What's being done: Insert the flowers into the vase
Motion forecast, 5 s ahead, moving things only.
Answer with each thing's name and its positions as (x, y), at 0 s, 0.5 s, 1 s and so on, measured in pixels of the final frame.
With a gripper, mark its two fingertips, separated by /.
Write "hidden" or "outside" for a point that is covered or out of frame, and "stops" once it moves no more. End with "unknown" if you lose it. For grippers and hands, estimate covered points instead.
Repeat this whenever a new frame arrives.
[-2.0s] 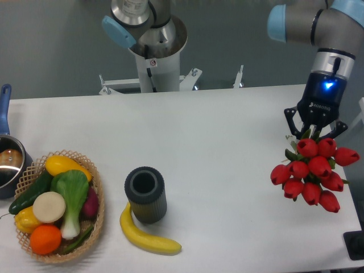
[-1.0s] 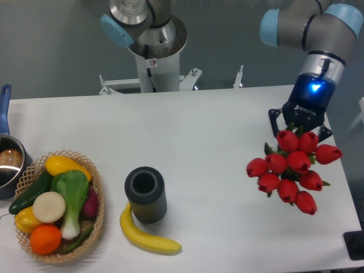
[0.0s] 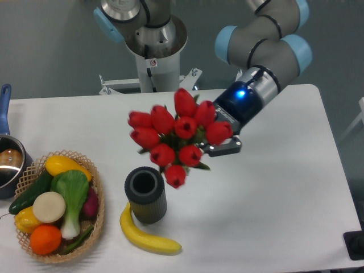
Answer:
red tulip bouquet: (175, 136) (138, 115) (132, 121) (138, 133) (139, 139) (141, 148) (144, 158) (148, 165) (150, 166) (157, 164) (160, 158)
gripper: (183, 161)/(181, 159) (146, 147)/(144, 145) (138, 153)/(136, 150) (143, 161)/(141, 159) (146, 166)/(144, 164) (143, 169)/(141, 166) (148, 179)/(146, 176) (150, 182)/(148, 179) (152, 183)/(149, 179) (155, 185)/(148, 176) (158, 186)/(148, 174)

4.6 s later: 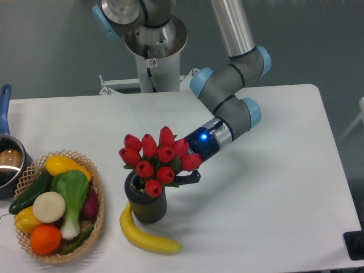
red tulip bouquet: (158, 163) (161, 158) (164, 152) (167, 147) (169, 144) (168, 148) (156, 158) (152, 186) (152, 174) (152, 162) (145, 160)
dark ribbed vase: (146, 195) (146, 195) (146, 195) (146, 195) (146, 195) (146, 195) (146, 195) (153, 195) (157, 191) (161, 188) (161, 188)
gripper: (156, 185)/(148, 175) (158, 186)/(148, 173) (167, 187)/(150, 167) (168, 188)/(149, 166) (175, 188)/(151, 162) (175, 188)/(151, 162) (163, 198)/(142, 170) (167, 194)/(144, 167) (174, 192)/(149, 166) (187, 184)/(161, 160) (200, 172)/(173, 150)

